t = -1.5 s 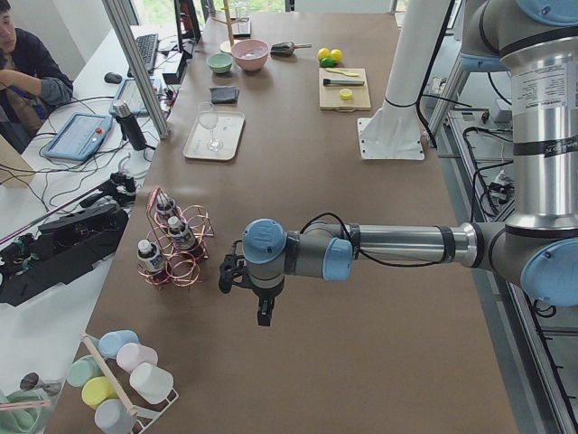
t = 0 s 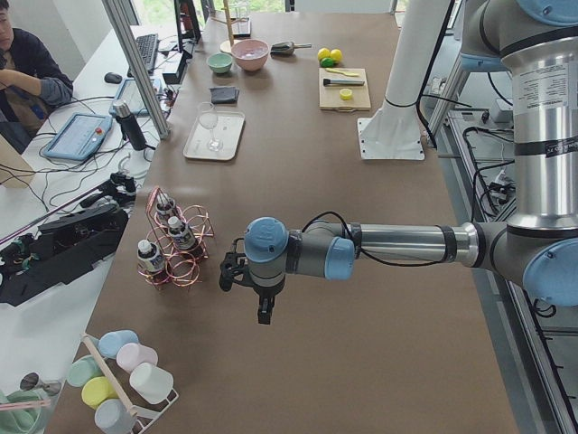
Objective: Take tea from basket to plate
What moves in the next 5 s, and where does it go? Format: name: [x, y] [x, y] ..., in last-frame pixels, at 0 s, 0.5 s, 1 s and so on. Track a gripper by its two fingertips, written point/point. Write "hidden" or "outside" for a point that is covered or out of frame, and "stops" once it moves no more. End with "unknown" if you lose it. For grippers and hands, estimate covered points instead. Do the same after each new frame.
robot's left gripper: [267, 317]/[272, 284] [265, 314]/[271, 281] [254, 303]/[262, 271] [237, 288]/[250, 258] [196, 251]/[224, 234] [148, 206]/[182, 202] [122, 183]/[155, 186] [127, 191]/[158, 195] [132, 203]/[159, 206] [144, 206]/[160, 208] [150, 198]/[157, 199]

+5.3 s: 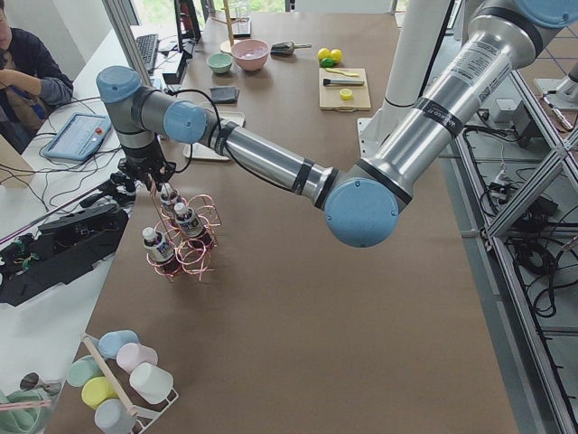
copper wire basket: [184, 232] [204, 199] [224, 165] [250, 145] [278, 127] [295, 120] [304, 117] stops
tea bottle with white cap: [174, 203] [192, 173] [210, 143] [237, 125] [265, 109] [283, 102] [291, 98] stops
tea bottle with white cap: [192, 226] [213, 195] [233, 163] [260, 142] [287, 124] [304, 117] [312, 112] stops
tea bottle with white cap: [161, 250] [183, 216] [204, 182] [233, 160] [263, 140] [281, 130] [290, 126] stops
robot's left gripper: [152, 189]/[160, 190] [167, 154]/[175, 155] [200, 119]/[207, 120] [237, 98]/[243, 99] [270, 82]/[276, 83] [290, 75]/[295, 75] [298, 72]/[303, 72] [299, 73]/[304, 74] stops
robot's right gripper: [297, 13]/[297, 6] [297, 13]/[297, 6] [297, 13]/[297, 6] [297, 13]/[297, 6] [297, 13]/[297, 6] [289, 15]/[288, 8] [271, 34]/[266, 26] [270, 53]/[262, 48] [278, 67]/[268, 64] [288, 79]/[277, 75] [295, 84]/[284, 80]

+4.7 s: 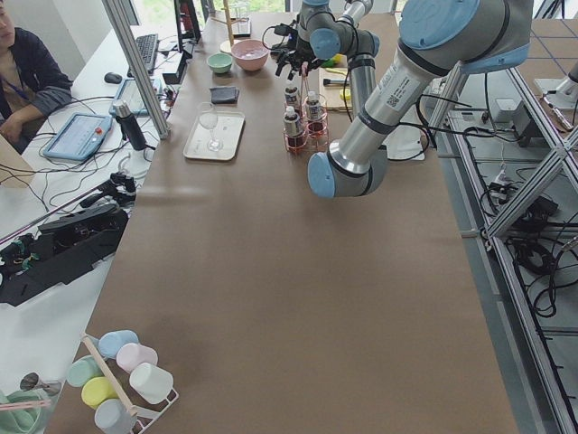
copper wire basket: [306, 119] [307, 119] [307, 119] [307, 119] [307, 119] [307, 119] [306, 119] [297, 116] [287, 114] [261, 132] [226, 162]
tea bottle with white cap: [293, 102] [293, 102] [294, 102] [294, 102] [290, 96] [281, 85] [272, 73] [249, 76] [223, 83] [215, 90] [217, 98]
tea bottle with white cap: [314, 114] [315, 115] [316, 115] [316, 116] [316, 116] [316, 115] [315, 115] [306, 113] [295, 110] [269, 129] [235, 158]
tea bottle with white cap: [293, 129] [293, 129] [294, 129] [294, 129] [294, 129] [294, 129] [294, 129] [284, 128] [273, 127] [245, 147] [207, 178]
robot's left gripper: [300, 75]/[306, 76] [301, 77]/[306, 77] [301, 77]/[306, 77] [301, 77]/[306, 77] [301, 77]/[306, 77] [301, 77]/[306, 77] [301, 77]/[306, 77] [297, 73]/[302, 74] [281, 69]/[287, 69] [254, 79]/[260, 80] [209, 112]/[216, 113]
robot's right gripper: [292, 83]/[280, 79] [298, 84]/[286, 80] [302, 90]/[291, 85] [297, 91]/[291, 88] [293, 80]/[288, 78] [287, 58]/[282, 57] [274, 50]/[270, 48] [242, 59]/[239, 56] [216, 68]/[213, 64] [213, 78]/[211, 74] [216, 86]/[213, 82]

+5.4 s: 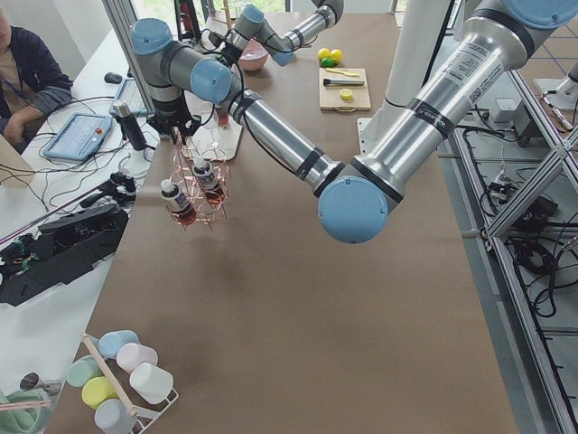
copper wire basket: [200, 185] [181, 221] [170, 245] [171, 252] [172, 259] stops
tea bottle with white cap: [209, 182] [190, 215] [178, 238] [180, 245] [181, 252] stops
tea bottle with white cap: [178, 203] [157, 240] [145, 266] [146, 273] [147, 281] stops
robot's left gripper: [177, 144]/[184, 145] [147, 186]/[155, 186] [137, 217]/[145, 217] [134, 225]/[142, 226] [134, 224]/[142, 224] [129, 221]/[148, 223] [121, 211]/[156, 214] [142, 222]/[178, 213] [198, 266]/[218, 237] [252, 324]/[261, 291] [265, 339]/[271, 305]
robot's right gripper: [217, 89]/[215, 85] [220, 92]/[216, 86] [224, 92]/[216, 82] [220, 85]/[213, 75] [225, 47]/[220, 38] [252, 35]/[251, 26] [278, 34]/[278, 24] [287, 26]/[288, 18] [290, 24]/[292, 17] [290, 17]/[293, 10] [292, 19]/[295, 12]

